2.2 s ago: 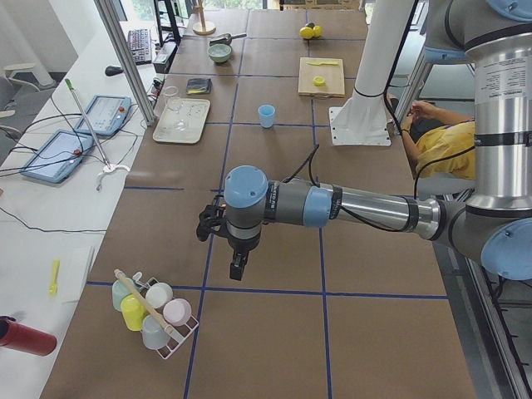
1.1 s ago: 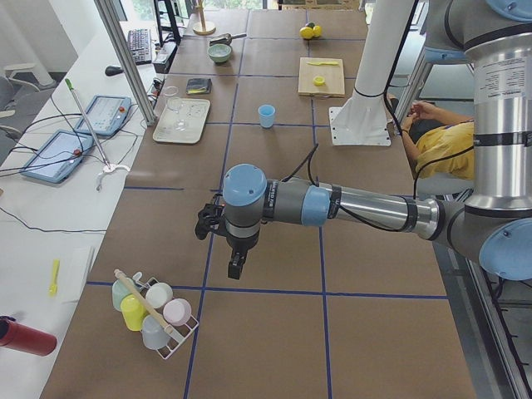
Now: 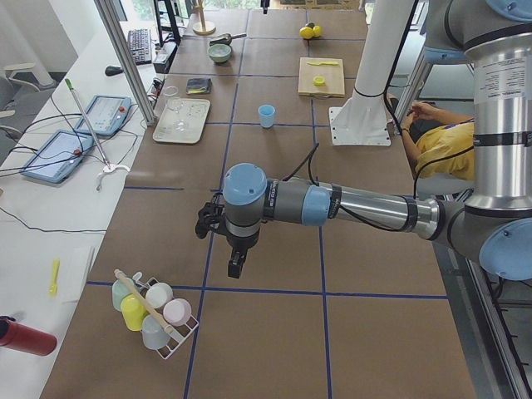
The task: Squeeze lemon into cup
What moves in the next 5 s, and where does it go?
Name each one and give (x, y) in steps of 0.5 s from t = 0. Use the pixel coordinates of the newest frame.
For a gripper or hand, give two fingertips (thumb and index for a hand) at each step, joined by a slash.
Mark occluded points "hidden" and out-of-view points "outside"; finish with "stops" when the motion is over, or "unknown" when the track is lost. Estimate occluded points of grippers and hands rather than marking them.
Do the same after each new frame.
robot's right gripper: (265, 14)/(263, 8) (262, 30)/(257, 23) (267, 55)/(264, 47) (293, 71)/(292, 62) (311, 76)/(309, 68) (315, 81)/(313, 71) (317, 85)/(315, 75) stops

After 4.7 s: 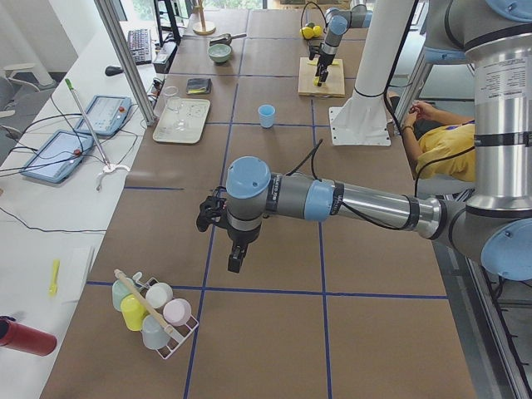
lemon slice: (318, 80) (318, 80) (318, 80) (319, 83) (319, 88) (303, 90) (285, 92) (276, 97) (268, 103) (268, 107) (267, 111)
lemon slice: (318, 82) (318, 82) (318, 82) (318, 89) (318, 96) stops
robot's right gripper: (319, 86)/(317, 77) (319, 85)/(317, 78) (319, 85)/(318, 78) (320, 84)/(319, 78) (319, 89)/(318, 86) (304, 91)/(304, 88) (283, 94)/(284, 91) (270, 98)/(271, 95) (267, 103)/(268, 100) (267, 106)/(267, 99) (266, 106)/(268, 94)

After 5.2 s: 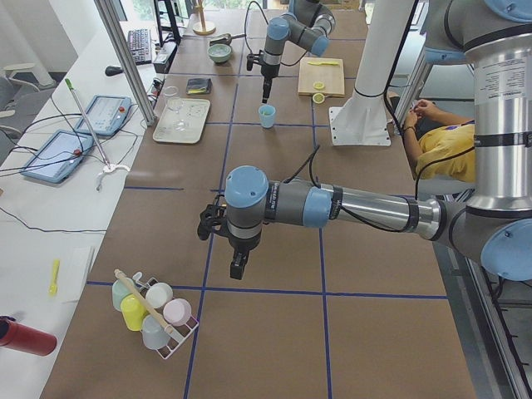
robot's left gripper: (239, 274)/(248, 245) (240, 269)/(249, 242) (241, 269)/(250, 242) (240, 269)/(250, 241) (238, 265)/(247, 238) (225, 251)/(235, 225) (212, 208)/(228, 189) (193, 171)/(212, 157) (202, 168)/(213, 150) (220, 184)/(228, 167) (221, 207)/(228, 190)
robot's right gripper: (264, 103)/(266, 91) (253, 76)/(251, 65) (251, 40)/(246, 30) (268, 12)/(264, 4) (279, 5)/outside stops

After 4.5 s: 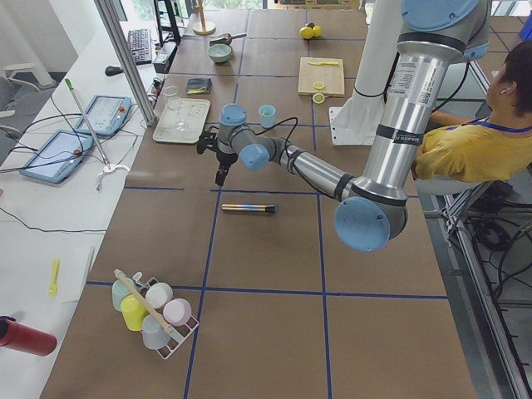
steel muddler with black tip: (249, 208) (249, 208) (249, 208) (249, 208) (249, 208) (243, 195) (236, 181) (228, 166) (231, 143) (236, 120) (243, 104)
hand on the right: outside outside outside outside (504, 52)/(508, 45) (503, 53)/(508, 46) (503, 54)/(508, 47) (503, 55)/(508, 49) (503, 55)/(508, 50) (502, 56)/(508, 50) (489, 65)/(493, 59)
robot's left gripper: (220, 185)/(228, 168) (221, 207)/(228, 190) (219, 216)/(226, 199) (221, 216)/(228, 200) (224, 213)/(228, 203) (225, 209)/(228, 203) (218, 190)/(222, 185) (207, 154)/(211, 151) (205, 122)/(210, 120) (219, 93)/(226, 91) (237, 66)/(244, 65)

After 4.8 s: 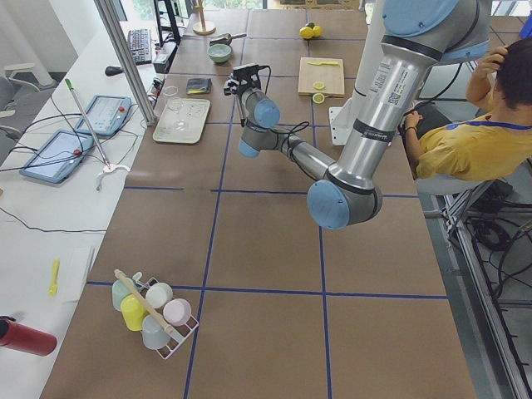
steel muddler with black tip: (239, 106) (248, 100) (256, 94) (261, 89) (260, 90) (258, 90) (254, 91) (248, 93) (251, 111) (254, 130) (258, 150)
hand on the right: (502, 57)/(508, 50) (471, 75)/(474, 70) (441, 94)/(439, 91) (418, 108)/(414, 106) stops
robot's left gripper: (231, 78)/(237, 76) (245, 58)/(251, 56) (253, 63)/(259, 61) (255, 68)/(261, 66) (258, 82)/(264, 80) (258, 76)/(264, 75) (246, 62)/(252, 60) (239, 70)/(244, 68) (237, 92)/(242, 92) (234, 117)/(239, 116) (236, 145)/(240, 142)

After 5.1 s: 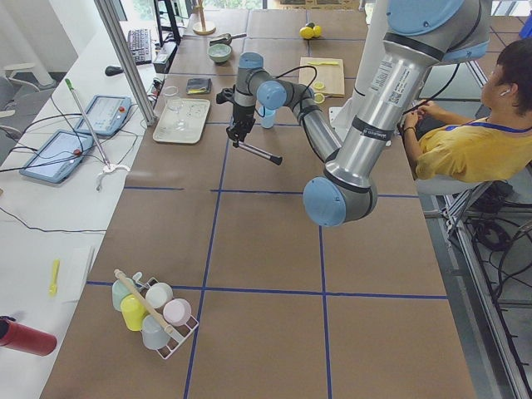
steel muddler with black tip: (258, 152) (260, 167) (261, 183) (261, 193) (259, 200) (258, 203) (258, 203) (258, 203) (258, 203) (258, 203) hidden
robot's left gripper: (236, 148)/(240, 145) (239, 164)/(241, 160) (238, 186)/(239, 181) (237, 199)/(239, 194) (236, 204)/(238, 199) (232, 202)/(237, 189) (213, 212)/(225, 196) (215, 266)/(230, 244) (243, 308)/(252, 278) (245, 304)/(252, 273) (244, 292)/(252, 261)

